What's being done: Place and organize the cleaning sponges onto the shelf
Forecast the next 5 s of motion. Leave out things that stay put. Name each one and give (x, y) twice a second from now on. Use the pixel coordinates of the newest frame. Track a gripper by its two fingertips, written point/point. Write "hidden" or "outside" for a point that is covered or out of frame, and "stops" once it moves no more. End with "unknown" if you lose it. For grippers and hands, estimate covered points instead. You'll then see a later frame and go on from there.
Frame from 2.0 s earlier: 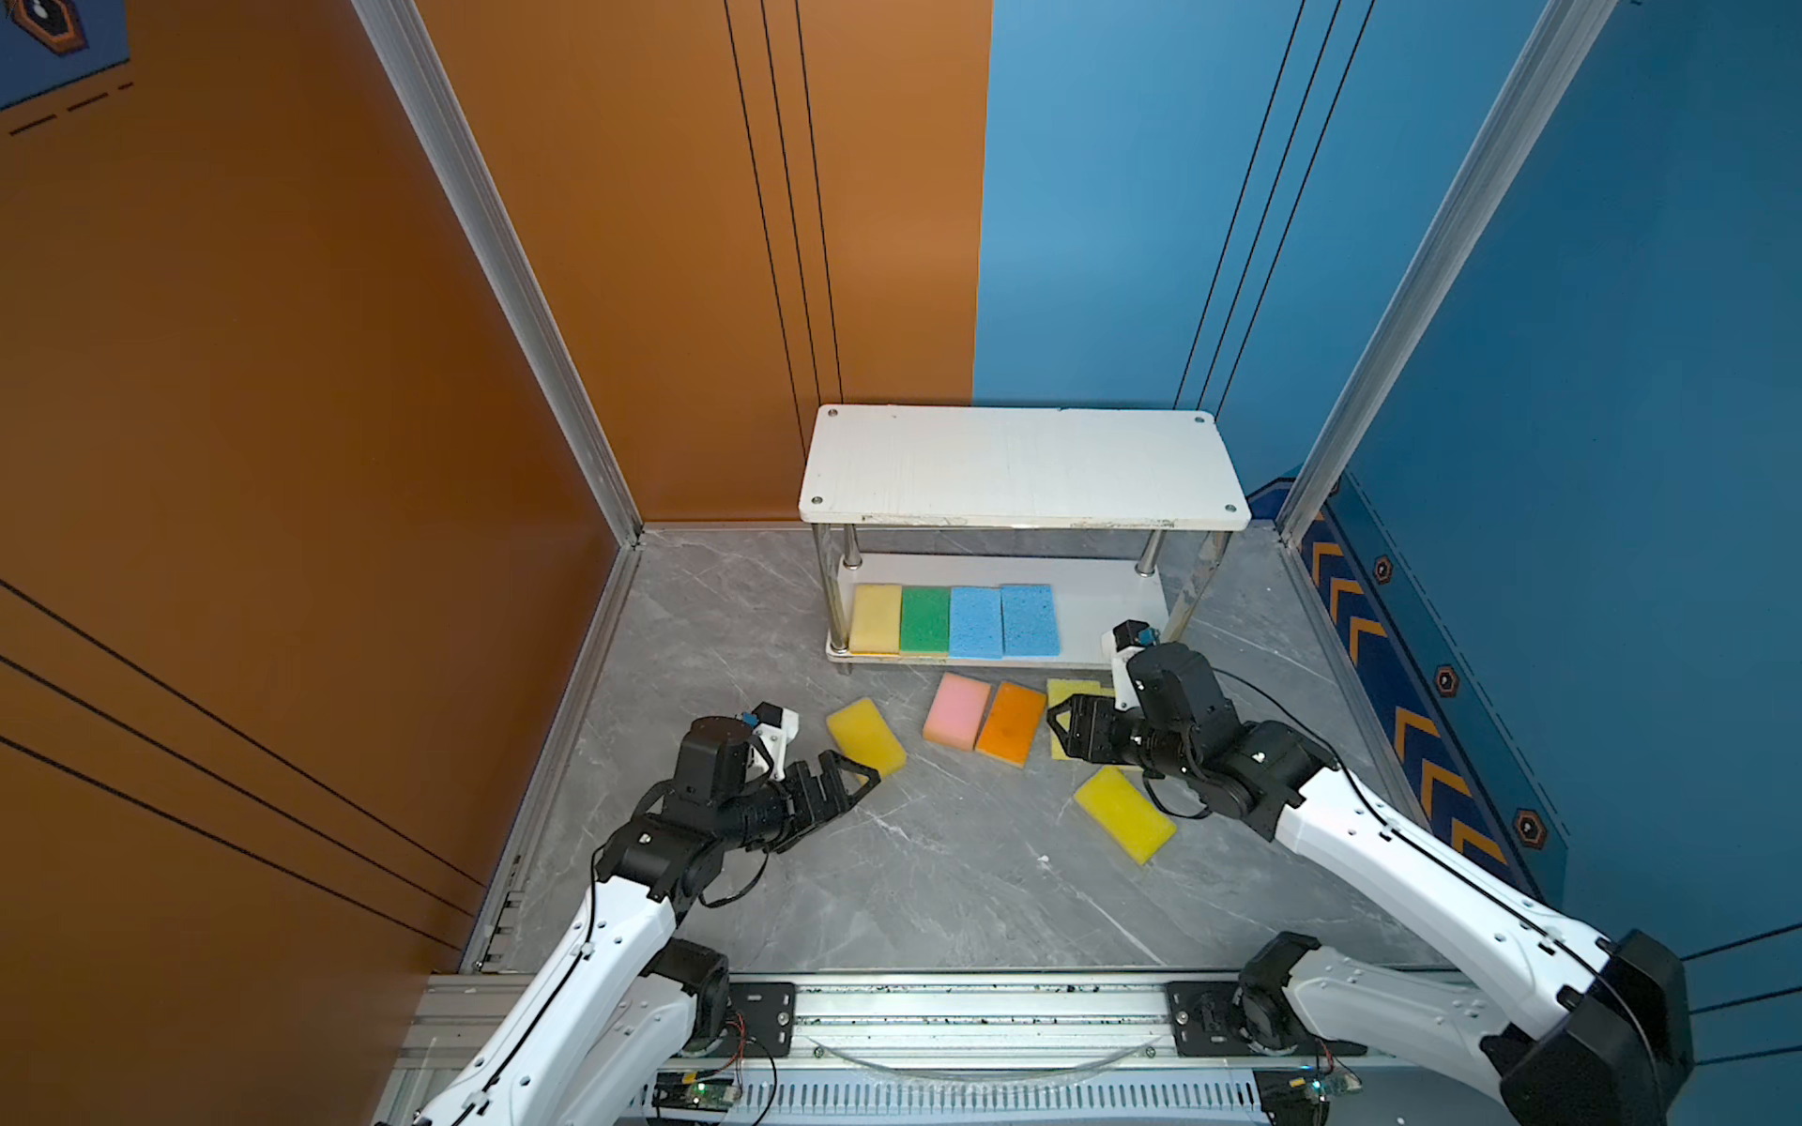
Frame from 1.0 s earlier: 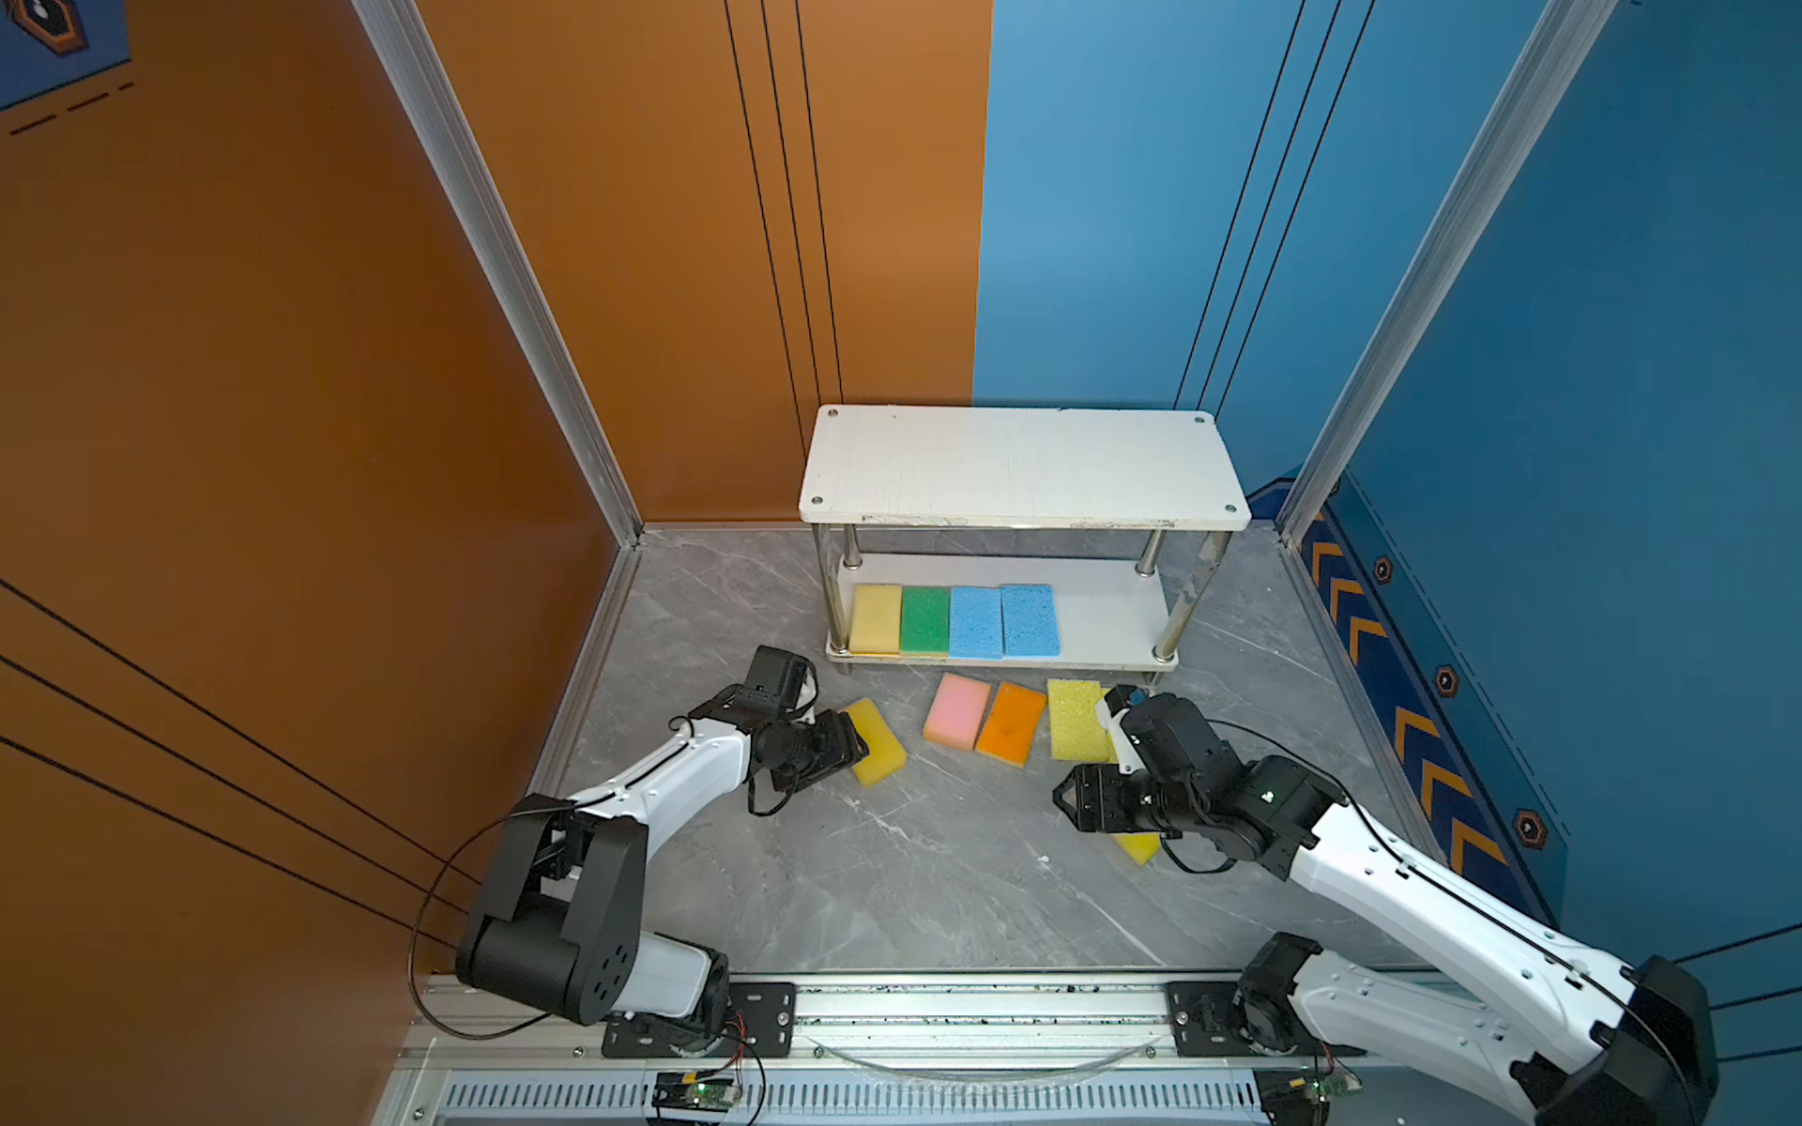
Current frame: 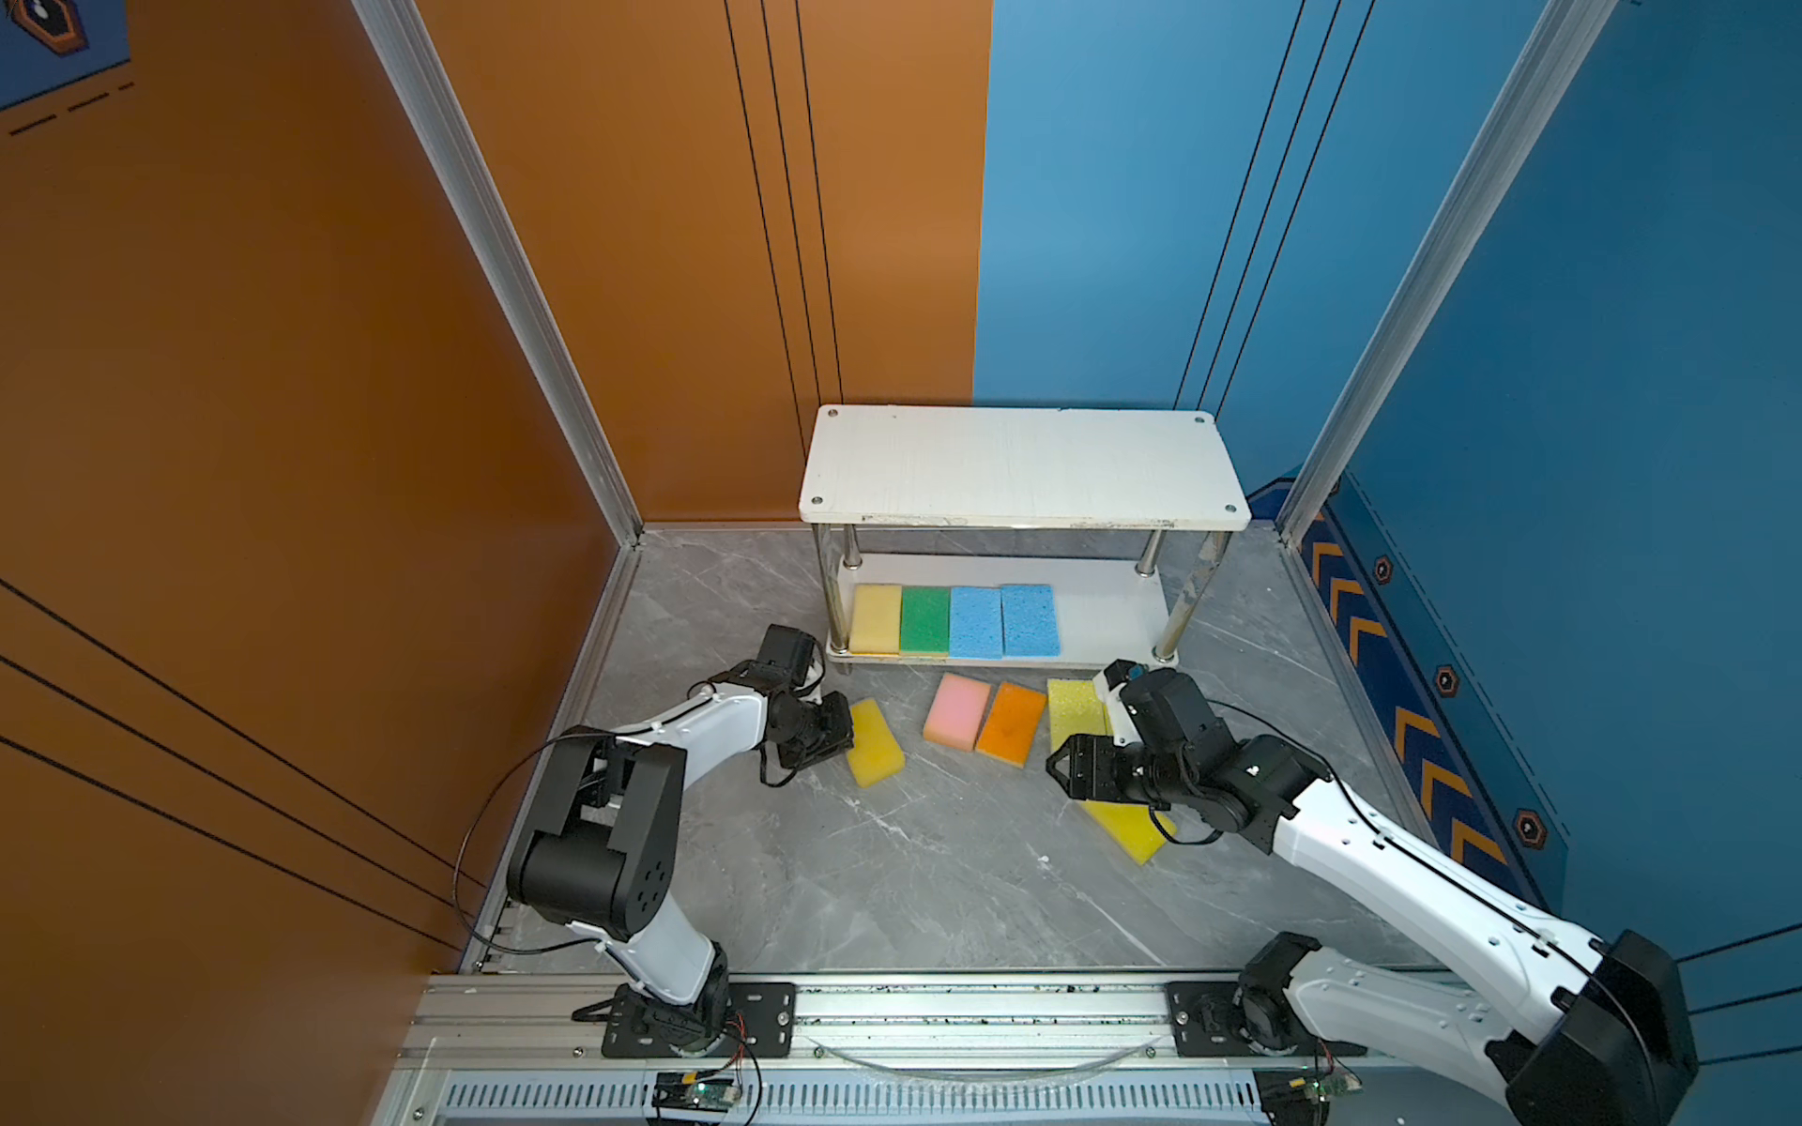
yellow sponge: (870, 740) (918, 755) (986, 760) (1022, 760) (1036, 749) (1038, 745) (1033, 741) (1027, 739) stops
robot's left gripper: (849, 744)/(852, 743) (885, 746)/(887, 746) (976, 759)/(977, 758) (1001, 757)/(1003, 757) (1000, 752)/(1016, 748) (994, 734)/(1016, 720) (1014, 726)/(1027, 715) (1016, 723)/(1020, 718) stops
robot's right gripper: (1048, 766)/(1094, 769) (1078, 743)/(1126, 758) (1044, 750)/(1076, 763) (1025, 759)/(1046, 766) (1034, 762)/(1038, 763) (1050, 752)/(1052, 754) (1043, 744)/(1045, 746) (1046, 737)/(1063, 748) (1041, 779)/(1087, 774) (1036, 779)/(1074, 776) (1040, 771)/(1064, 773)

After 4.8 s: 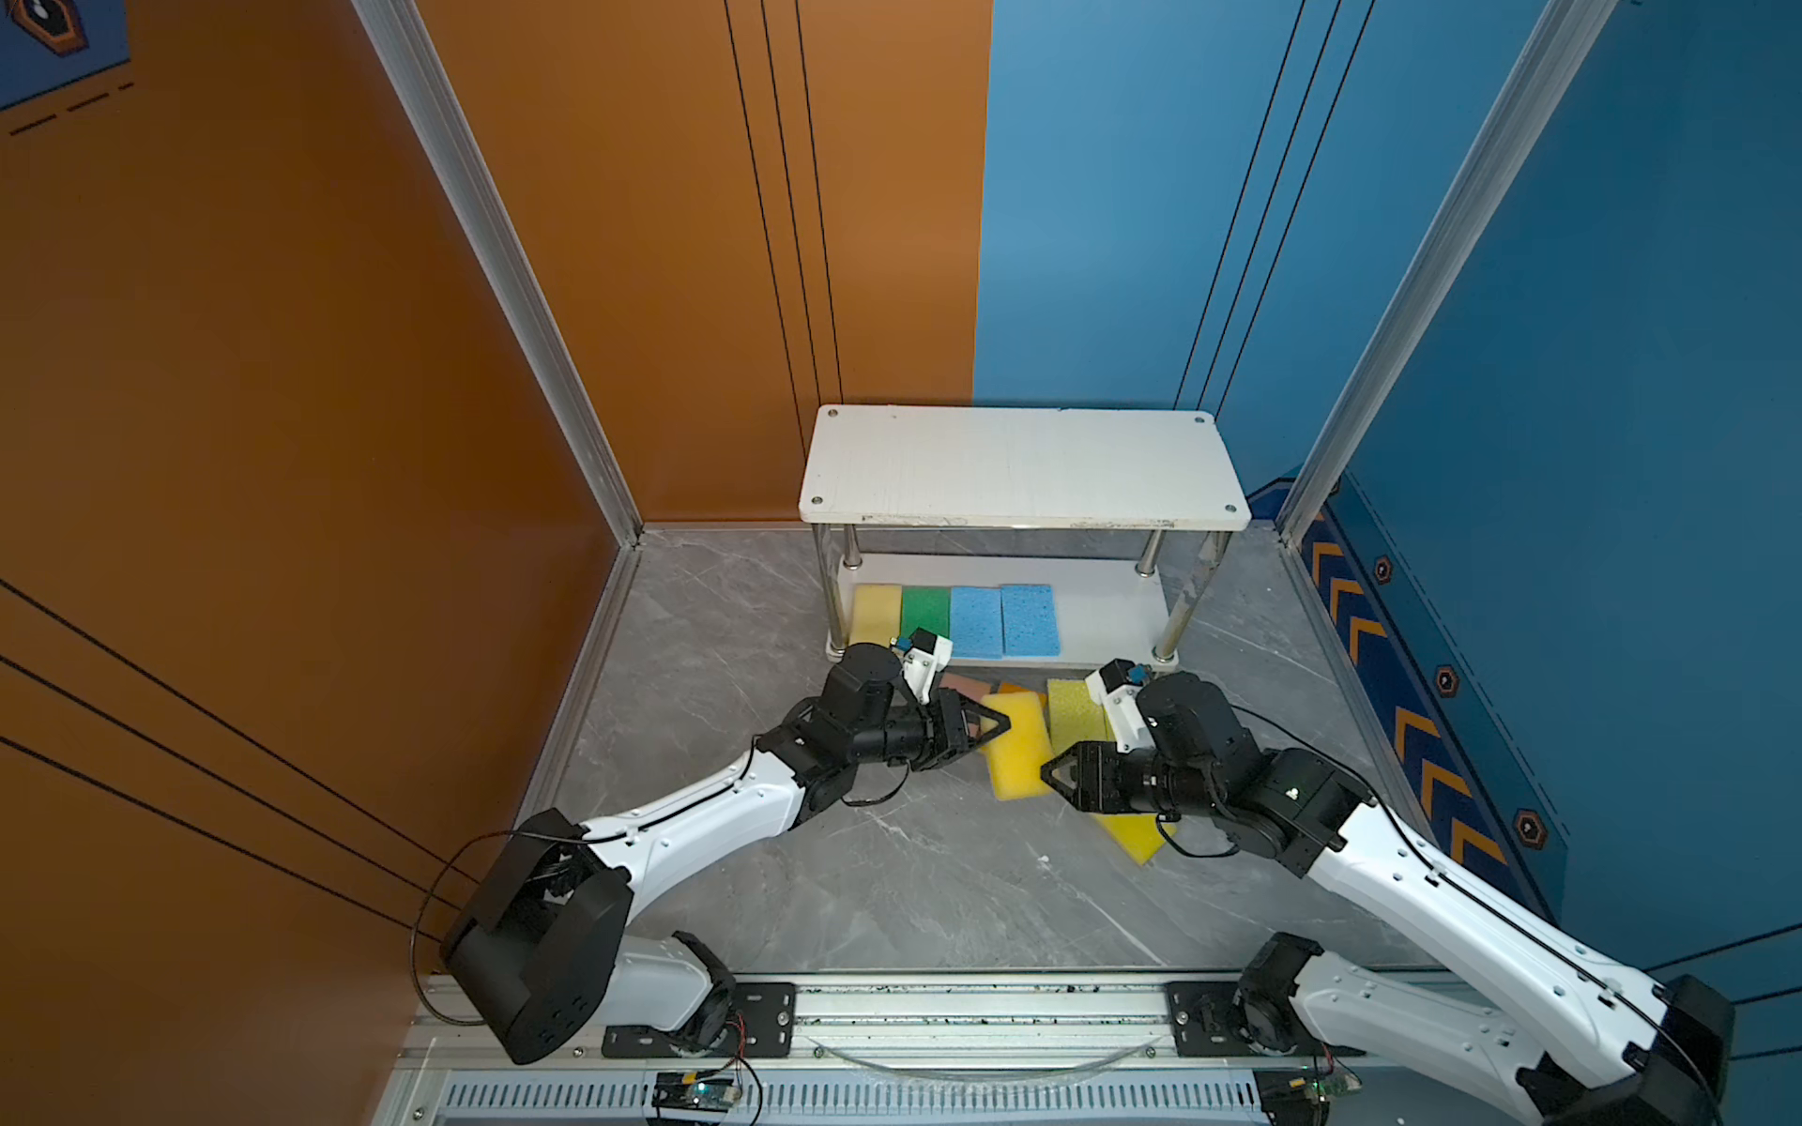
yellow sponge: (1017, 746) (1015, 746) (1014, 746) (1017, 746) (1078, 681) (1107, 633) (1098, 630) stops
robot's left gripper: (1002, 728)/(1010, 723) (1002, 728)/(1010, 723) (1001, 726)/(1009, 721) (979, 721)/(999, 707) (888, 717)/(916, 698) (867, 744)/(896, 721) (860, 751)/(888, 727) stops
robot's right gripper: (1042, 774)/(1070, 775) (1036, 769)/(1053, 771) (1039, 771)/(1044, 772) (1044, 773)/(1047, 773) (1101, 707)/(1103, 707) (1121, 660)/(1123, 660) (1116, 656)/(1117, 656) (1110, 647)/(1111, 648) (1092, 645)/(1130, 653) (1093, 663)/(1120, 674) (1086, 686)/(1087, 686)

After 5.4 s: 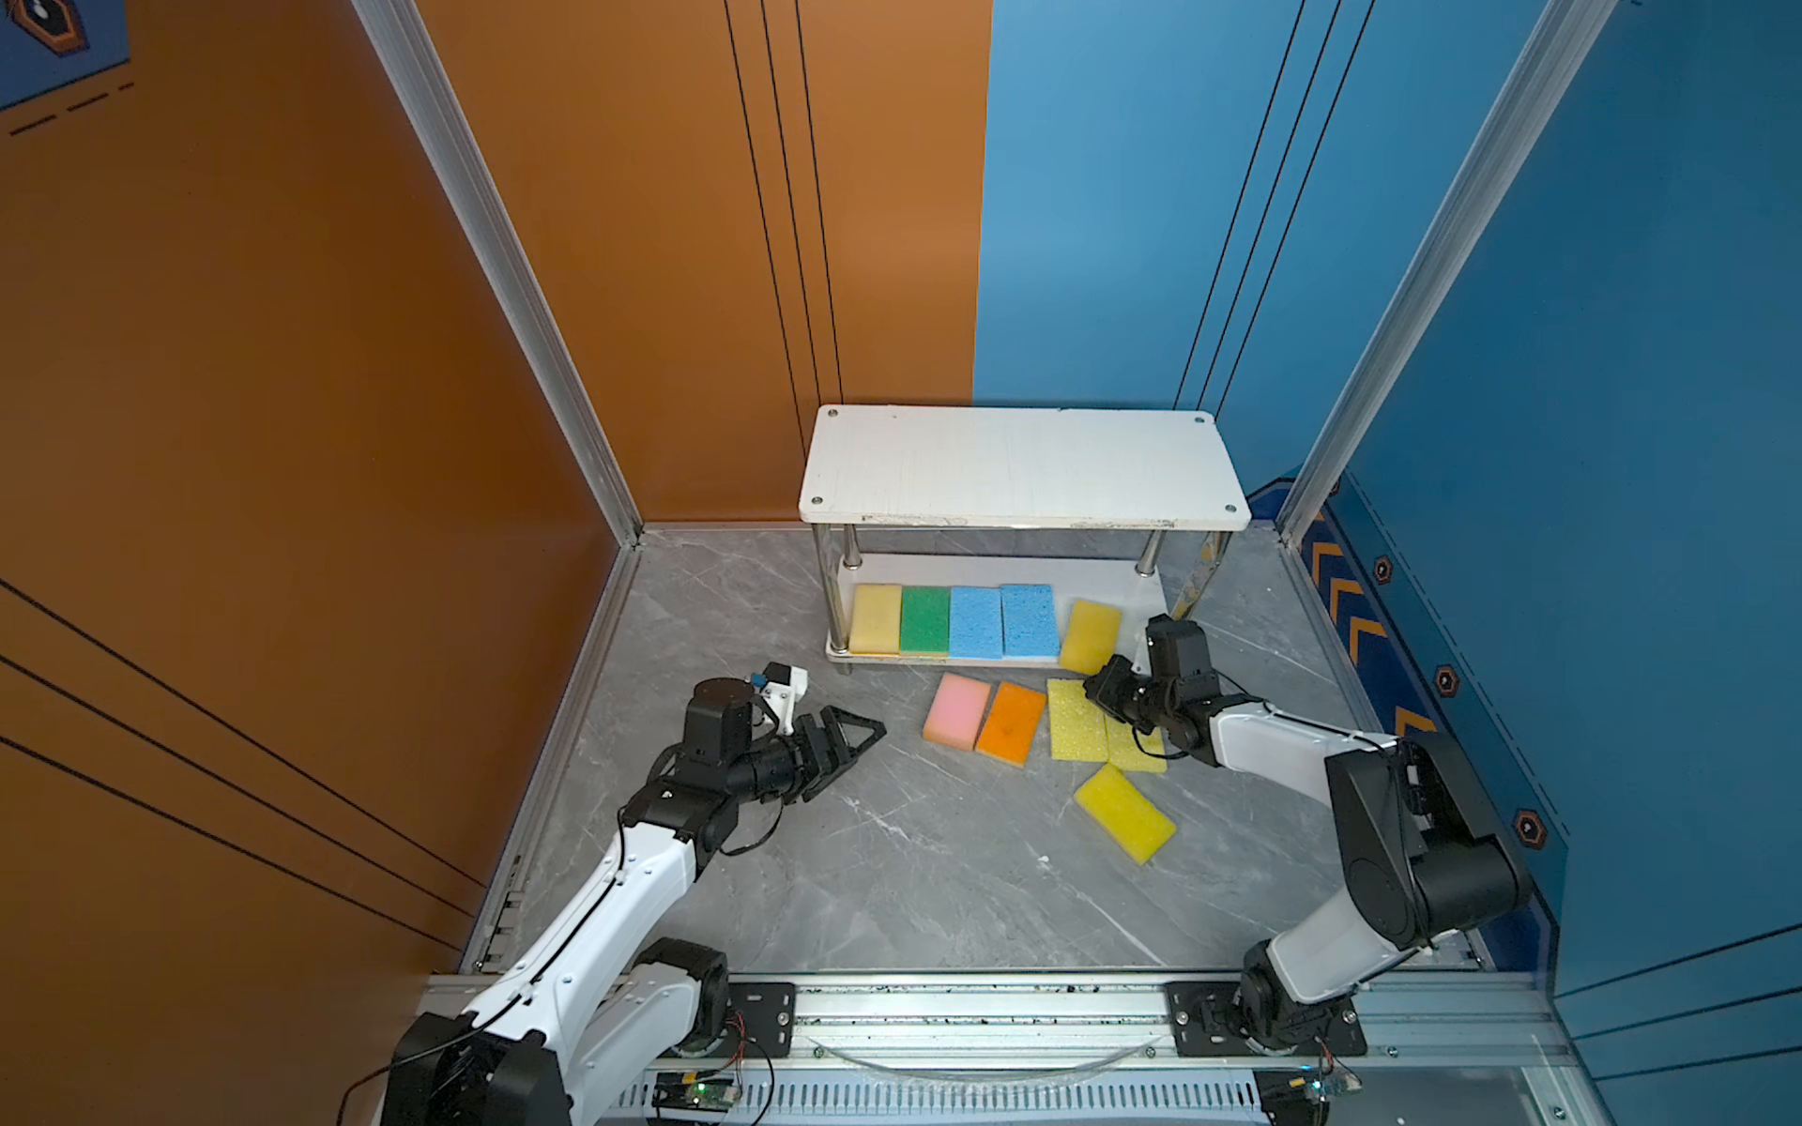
robot's right gripper: (1087, 683)/(1088, 684) (1099, 676)/(1100, 677) (1118, 671)/(1119, 671) (1118, 662)/(1119, 663) (1118, 660)/(1119, 661) (1110, 654)/(1112, 655) (1091, 622)/(1116, 632) (1106, 643)/(1143, 659) (1117, 641)/(1154, 660) (1084, 643)/(1123, 670) (1070, 642)/(1107, 672)

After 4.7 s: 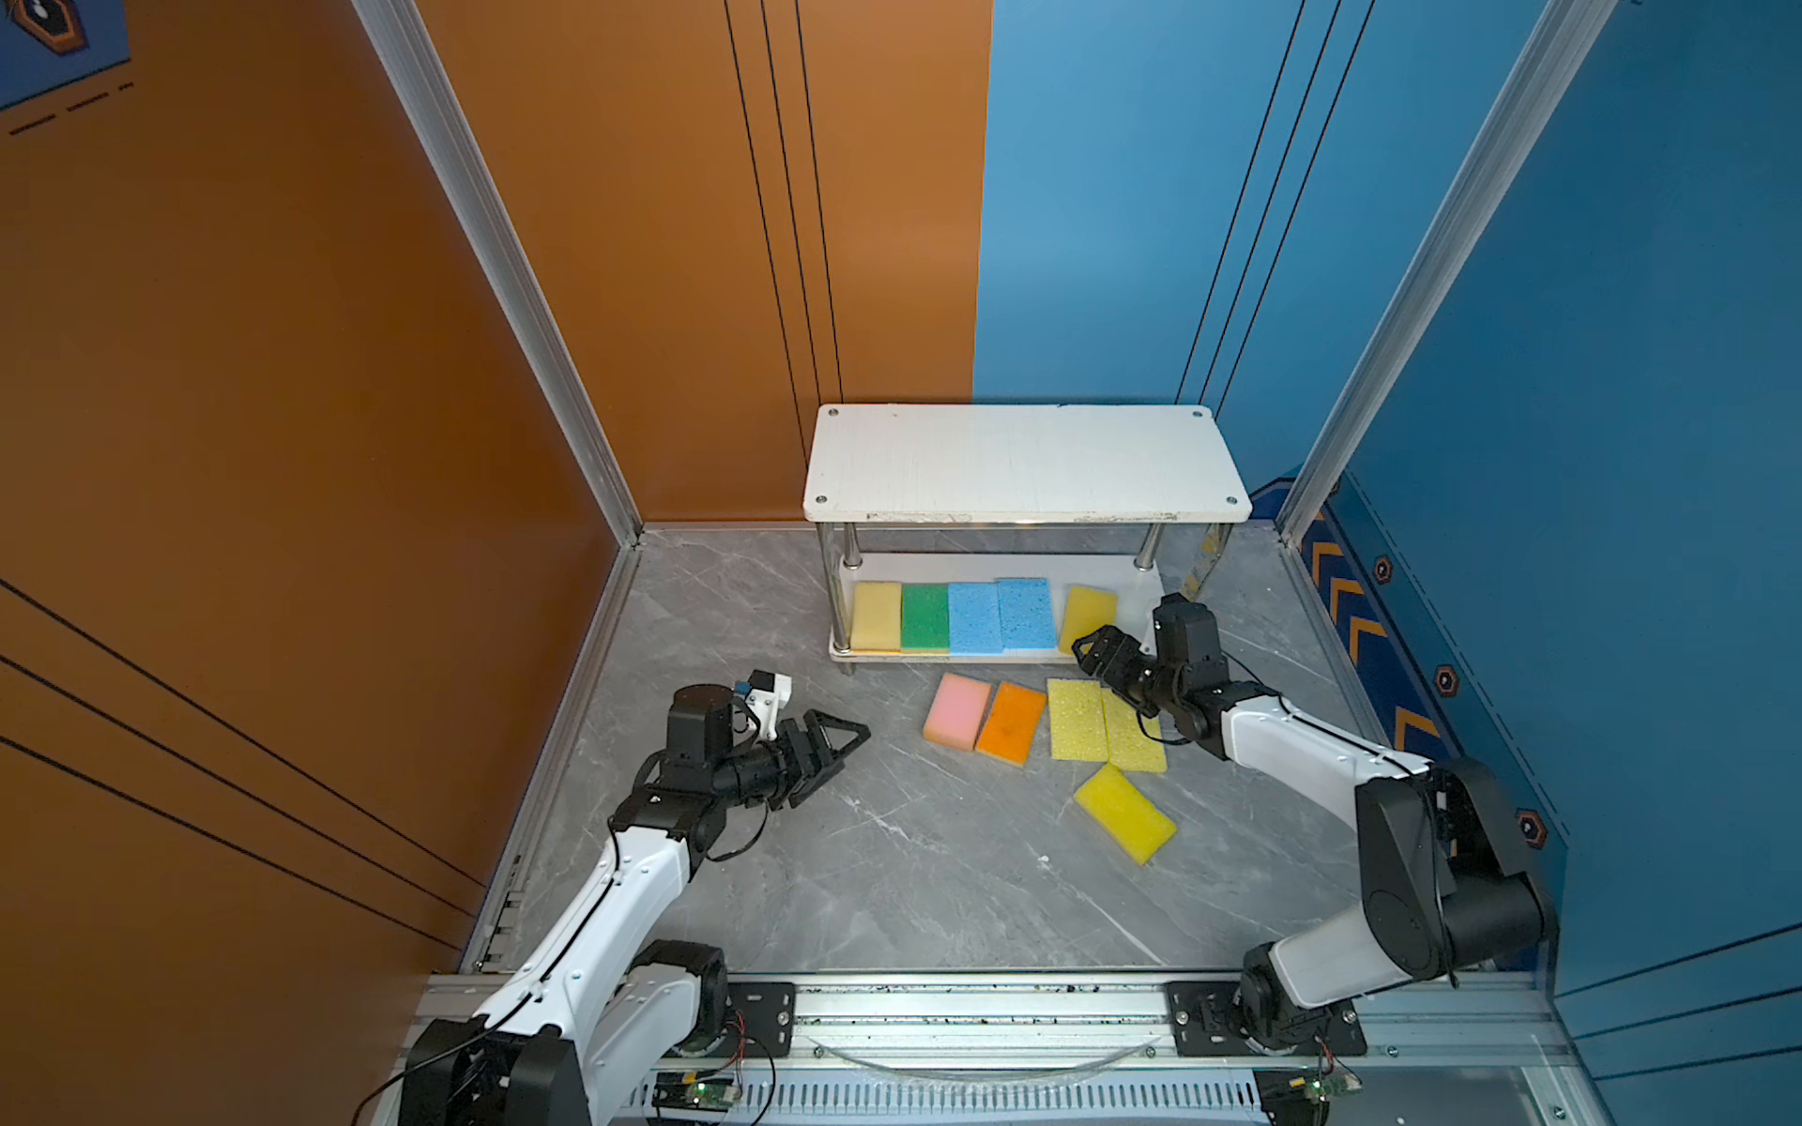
robot's left gripper: (842, 760)/(867, 732) (842, 760)/(867, 732) (842, 761)/(867, 732) (842, 761)/(867, 732) (842, 762)/(867, 733) (842, 761)/(866, 733) (841, 763)/(866, 734) (841, 764)/(865, 734) (841, 763)/(865, 734) (865, 775)/(892, 749) (918, 801)/(957, 786)
robot's right gripper: (1076, 645)/(1115, 674) (1069, 635)/(1104, 666) (1070, 623)/(1106, 653) (1077, 620)/(1116, 648) (1065, 625)/(1105, 641) (1056, 622)/(1096, 628) (1057, 625)/(1093, 624) (1051, 629)/(1089, 625) (1064, 618)/(1109, 615) (1089, 656)/(1137, 663) (1122, 764)/(1171, 778)

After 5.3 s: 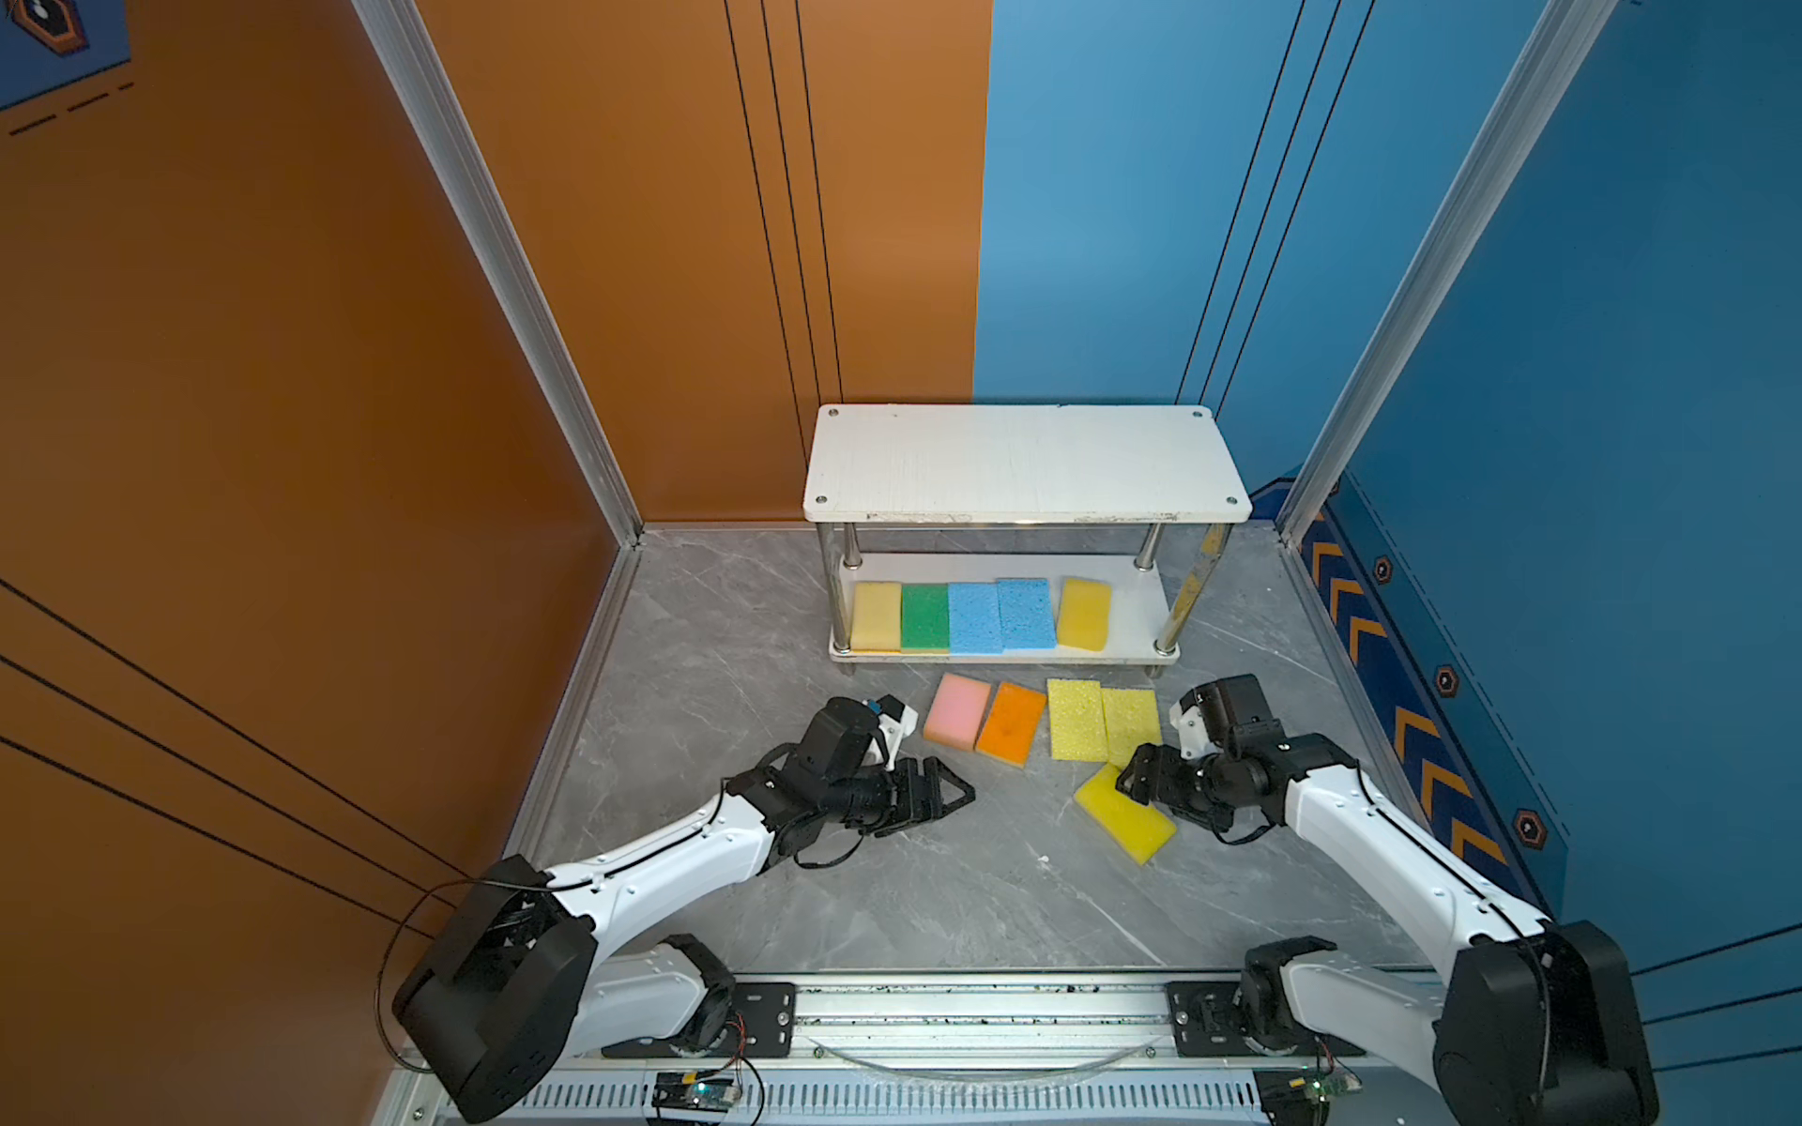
bright yellow sponge: (1126, 814) (1121, 808) (1098, 811) (1098, 811) (1076, 807) (1050, 800) (1034, 798) (1027, 805) (1001, 789) (918, 735) (875, 723)
robot's left gripper: (934, 808)/(974, 795) (935, 805)/(974, 792) (935, 808)/(973, 793) (947, 817)/(986, 803) (950, 817)/(988, 803) (971, 837)/(1010, 821) (1000, 819)/(1027, 808) (1010, 824)/(1012, 823) (994, 824)/(996, 824) (896, 751)/(897, 750) (862, 759)/(863, 758)
robot's right gripper: (1119, 785)/(1169, 805) (1111, 786)/(1160, 809) (1078, 790)/(1122, 811) (1092, 801)/(1140, 817) (1073, 820)/(1115, 828) (1039, 822)/(1072, 822) (1029, 823)/(1061, 823) (1023, 828)/(1054, 828) (1042, 794)/(1079, 799) (988, 776)/(1025, 775) (915, 771)/(958, 747)

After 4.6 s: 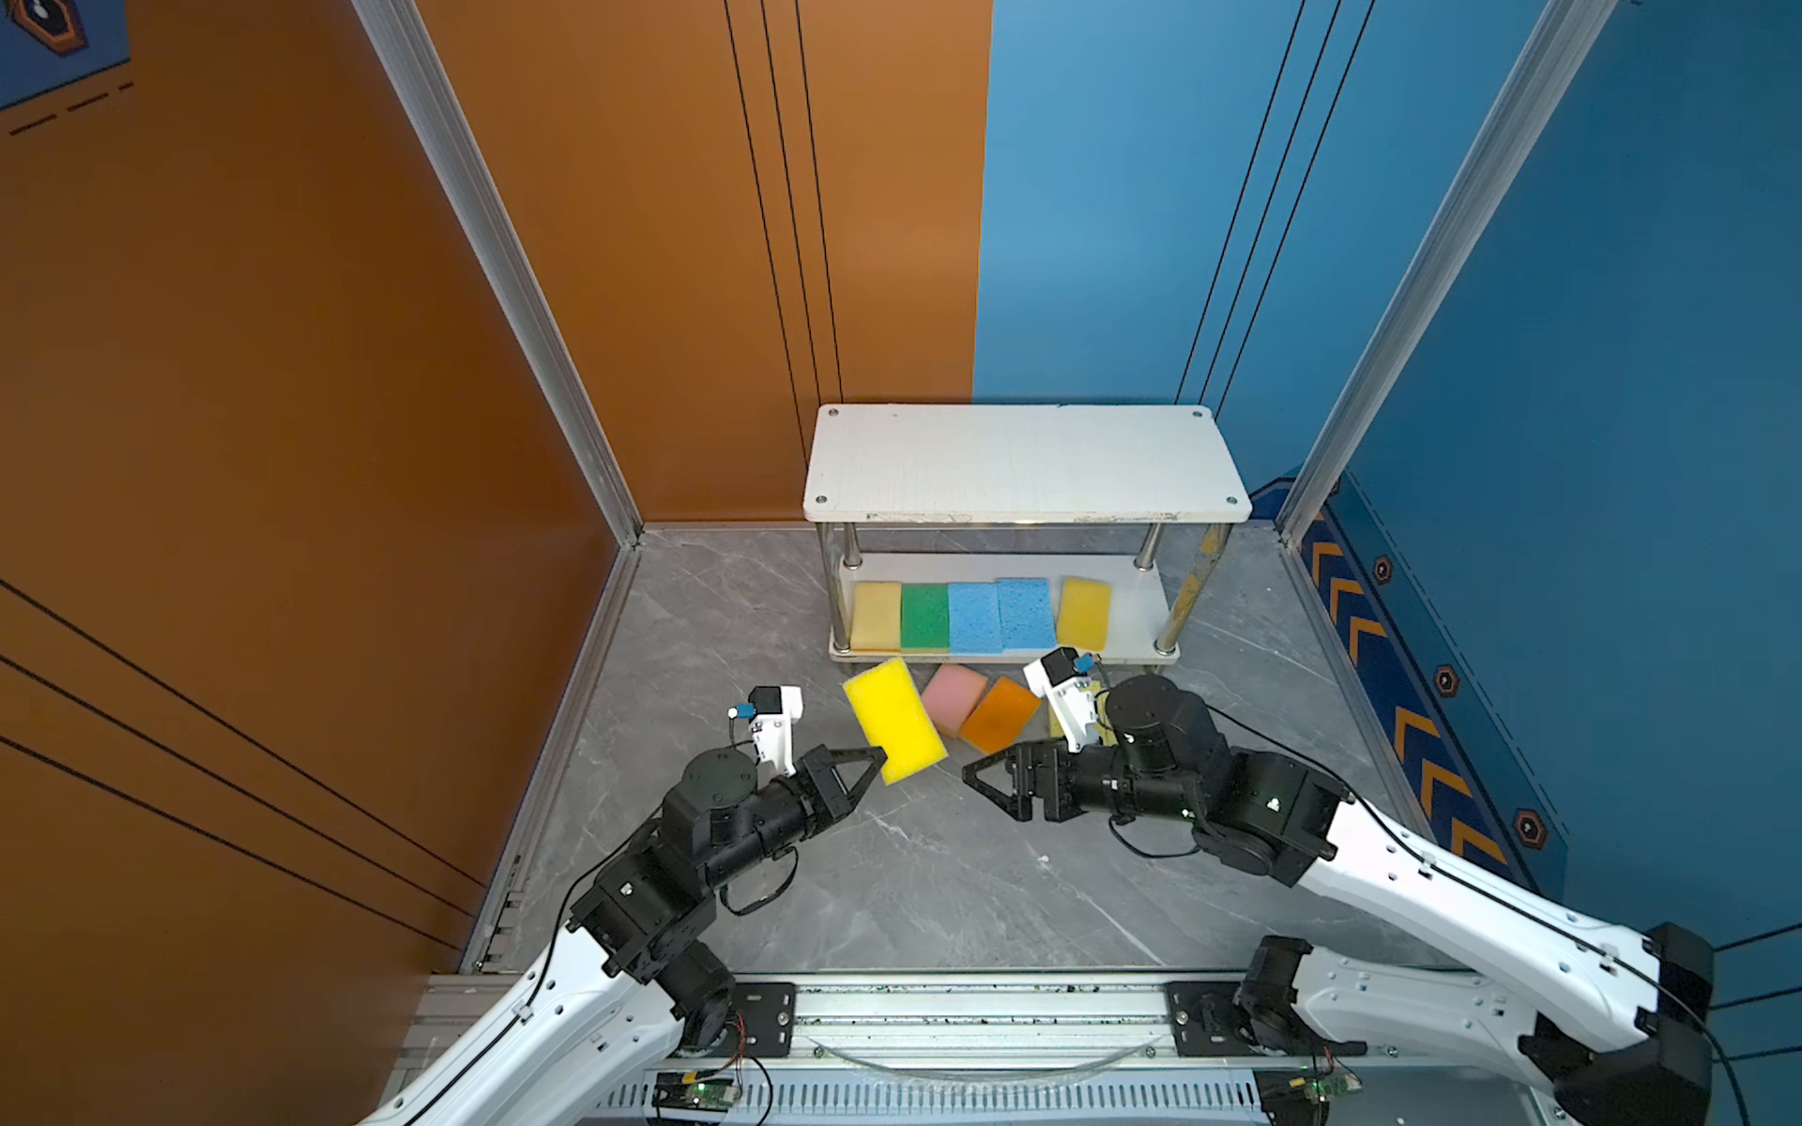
bright yellow sponge: (895, 721) (870, 723) (864, 718) (863, 718) (858, 717) (862, 702) (892, 638) (879, 493) (839, 453) stops
robot's left gripper: (883, 755)/(884, 754) (859, 757)/(860, 756) (856, 751)/(857, 750) (855, 752)/(857, 751) (852, 751)/(853, 750) (847, 750)/(848, 749) (815, 759)/(843, 739) (808, 774)/(842, 754) (806, 790)/(842, 769) stops
robot's right gripper: (965, 775)/(1006, 766) (910, 773)/(952, 748) (902, 761)/(937, 740) (894, 757)/(923, 740) (898, 750)/(908, 745) (898, 746)/(899, 745) (926, 688)/(928, 688) (901, 527)/(903, 527) (860, 498)/(861, 498) stops

